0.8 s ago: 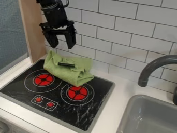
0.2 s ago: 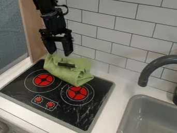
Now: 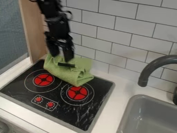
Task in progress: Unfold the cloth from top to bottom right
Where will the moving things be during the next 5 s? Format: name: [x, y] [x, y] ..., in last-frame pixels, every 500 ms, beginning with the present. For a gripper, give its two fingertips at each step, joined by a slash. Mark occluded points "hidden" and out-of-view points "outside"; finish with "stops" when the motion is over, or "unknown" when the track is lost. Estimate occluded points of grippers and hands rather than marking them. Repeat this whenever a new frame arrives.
green cloth: [69, 69] [69, 69] [69, 69] [69, 69] [69, 69] [69, 69] [69, 69] [66, 73] [60, 78] [57, 81] [54, 84]
black robot gripper: [55, 57]/[67, 61] [61, 62]/[70, 69] [62, 62]/[70, 70] [62, 65]/[70, 71] [63, 64]/[69, 69] [64, 63]/[68, 66] [66, 62]/[67, 63] [53, 71]/[54, 73] [41, 90]/[42, 92] [34, 97]/[38, 102] [33, 95]/[40, 103]

